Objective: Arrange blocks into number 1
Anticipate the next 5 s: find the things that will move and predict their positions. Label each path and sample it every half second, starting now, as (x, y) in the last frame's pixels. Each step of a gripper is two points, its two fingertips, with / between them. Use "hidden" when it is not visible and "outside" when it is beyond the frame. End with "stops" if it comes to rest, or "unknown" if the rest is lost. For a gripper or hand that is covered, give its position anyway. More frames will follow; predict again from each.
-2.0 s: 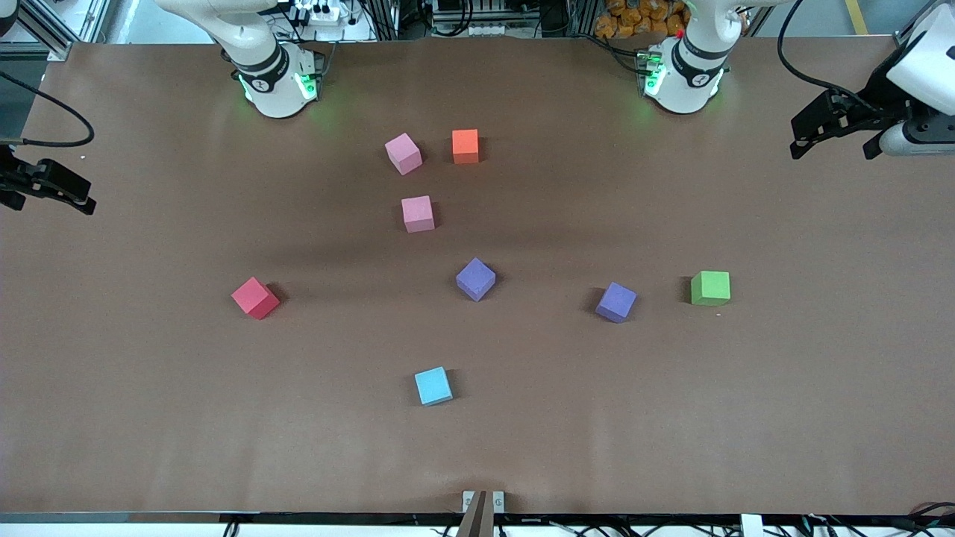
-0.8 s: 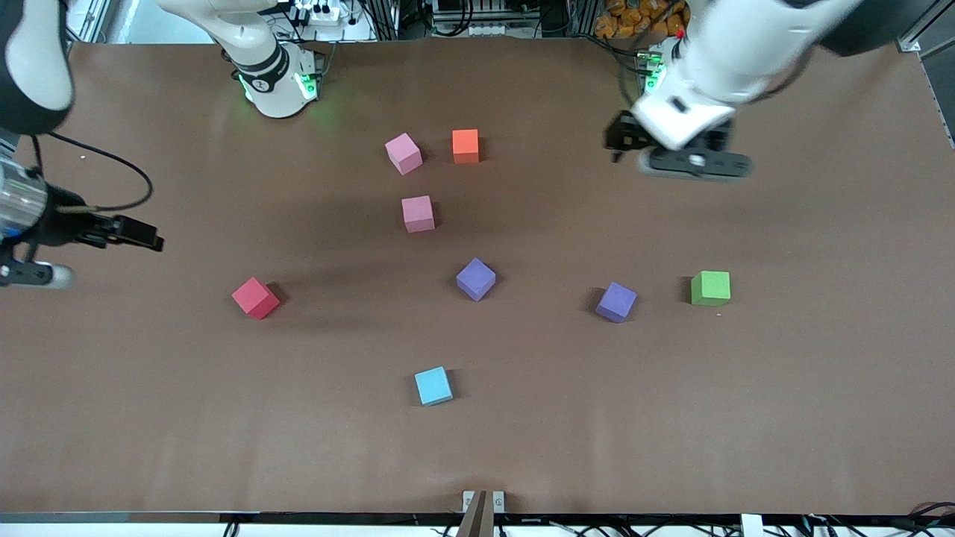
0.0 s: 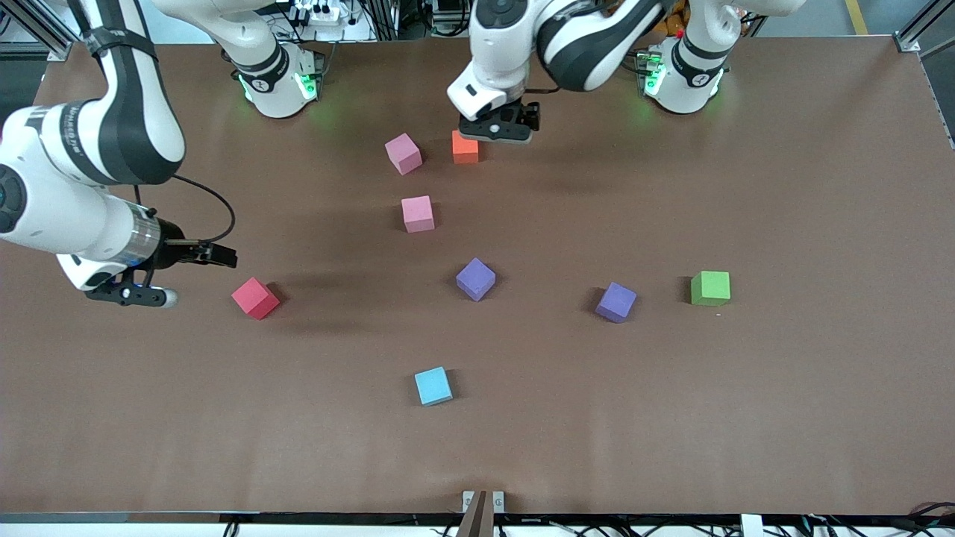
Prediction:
orange block: (466, 146) (466, 146) (466, 146) (466, 146) (466, 143) (467, 130) (468, 111) (469, 105) (469, 104) hidden (469, 104)
robot's left gripper: (476, 130)/(518, 135) (455, 128)/(493, 134) (449, 142)/(485, 141) (443, 145)/(477, 140) (451, 146)/(472, 143) (452, 119)/(472, 116) (456, 103)/(475, 101) (455, 102)/(477, 100) (442, 101)/(478, 99) (464, 154)/(503, 146) (583, 263)/(623, 247)
robot's right gripper: (189, 258)/(235, 263) (215, 261)/(257, 267) (245, 255)/(287, 258) (262, 241)/(303, 243) (268, 230)/(309, 231) (284, 226)/(323, 225) (286, 227)/(325, 226) (286, 227)/(325, 226) (288, 227)/(328, 226) (299, 226)/(339, 224) (342, 199)/(381, 190)

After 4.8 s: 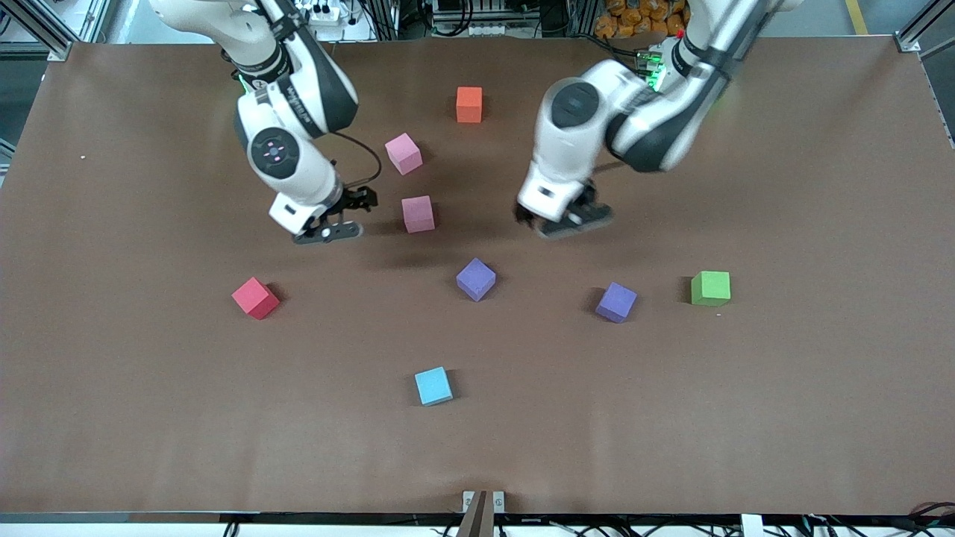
pink block: (403, 154) (403, 154) (405, 155) (406, 155) (407, 156) (423, 151) (440, 144) (457, 136) (470, 130) stops
purple block: (616, 303) (616, 303) (615, 303) (615, 303) (615, 303) (615, 303) (617, 295) (620, 287) (622, 280) hidden hidden
robot's left gripper: (534, 228)/(575, 216) (641, 303)/(674, 276) (616, 319)/(639, 288) (620, 321)/(641, 289) (613, 320)/(635, 289) (609, 317)/(626, 294) (602, 310)/(620, 295) (602, 286)/(625, 278) (612, 283)/(638, 280) (595, 275)/(621, 275) (546, 251)/(571, 249)
robot's right gripper: (328, 212)/(368, 206) (366, 172)/(402, 158) (379, 162)/(412, 146) (389, 160)/(421, 144) (394, 161)/(414, 152) (409, 154)/(430, 149) (440, 140)/(462, 137) (452, 134)/(473, 130) (456, 130)/(481, 127) (453, 130)/(488, 126) (403, 149)/(442, 151)

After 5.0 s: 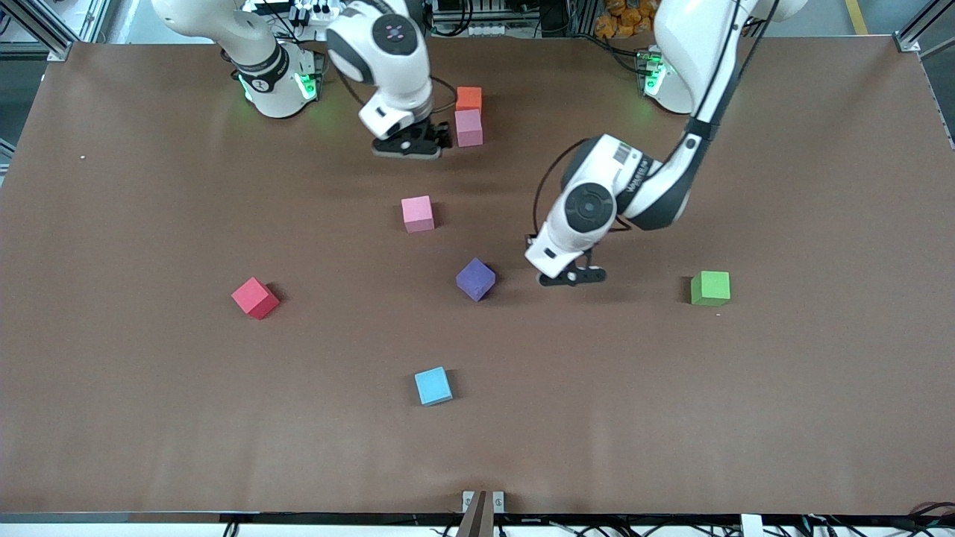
robot's left gripper: (542, 249)/(567, 247) (471, 199)/(495, 196) (459, 169)/(481, 166) (458, 154)/(480, 152) (461, 156)/(483, 156) (456, 154)/(478, 155) (455, 149)/(476, 151) (448, 150)/(483, 153) (471, 201)/(510, 193) (522, 271)/(559, 252) (499, 291)/(531, 268)
robot's right gripper: (398, 152)/(438, 154) (321, 197)/(363, 195) (316, 212)/(357, 207) (336, 220)/(373, 210) (349, 231)/(386, 220) (353, 232)/(389, 221) (356, 230)/(392, 219) (358, 230)/(394, 218) (382, 223)/(417, 209) (404, 216)/(439, 202) (401, 223)/(435, 210)

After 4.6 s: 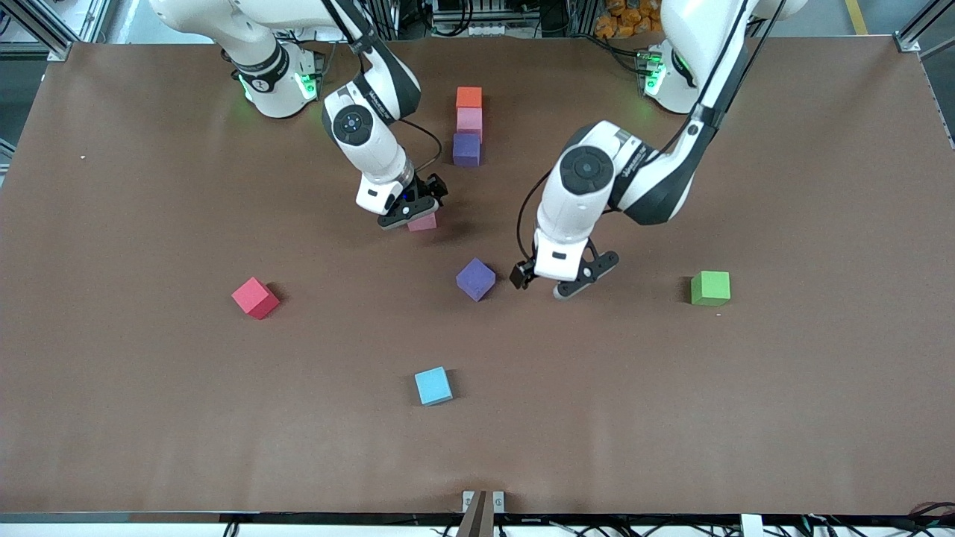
pink block: (421, 213) (421, 214) (421, 214) (427, 209) (446, 192) (460, 180) (464, 176) (467, 170) (467, 170) (467, 170) hidden
robot's left gripper: (523, 286)/(557, 263) (488, 288)/(521, 266) (472, 285)/(503, 263) (467, 287)/(498, 265) (461, 288)/(492, 266) (461, 290)/(492, 269) (463, 291)/(488, 273) (462, 290)/(481, 279) (482, 269)/(505, 263) (471, 237)/(494, 238) (457, 215)/(479, 219)
robot's right gripper: (405, 218)/(439, 204) (398, 226)/(433, 213) (404, 226)/(428, 219) (413, 222)/(435, 217) (439, 197)/(460, 192) (448, 189)/(469, 184) (453, 184)/(474, 178) (451, 180)/(483, 172) (423, 188)/(460, 182) (350, 205)/(389, 198) (289, 209)/(334, 208)

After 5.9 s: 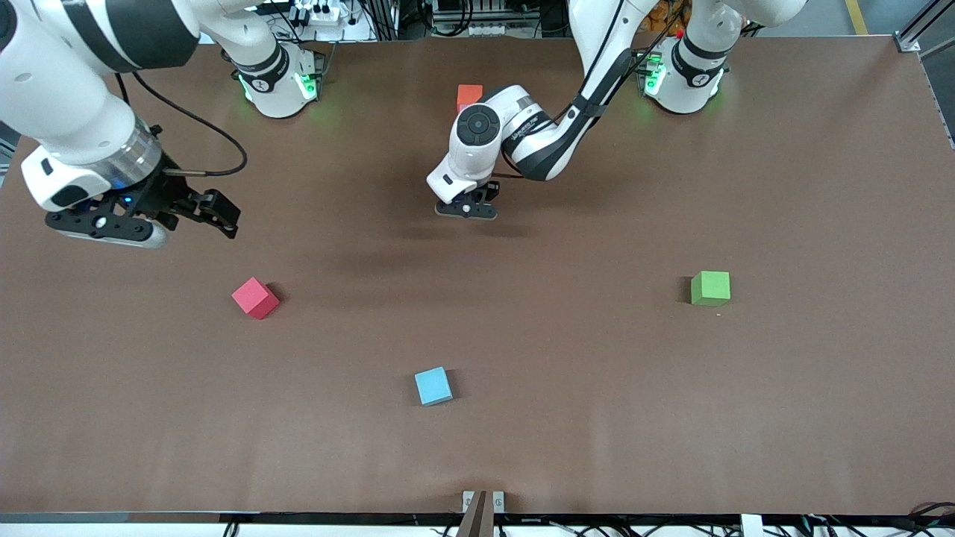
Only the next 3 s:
robot's left gripper: (452, 199)/(473, 201) (452, 197)/(477, 199) (443, 198)/(481, 200) (492, 229)/(538, 225) (652, 272)/(703, 265) (762, 248)/(816, 236) (802, 226)/(861, 216)
robot's right gripper: (179, 226)/(233, 233) (137, 232)/(193, 241) (96, 223)/(156, 230) (87, 227)/(146, 234) (48, 227)/(107, 236) (41, 230)/(101, 234) (38, 230)/(99, 234)

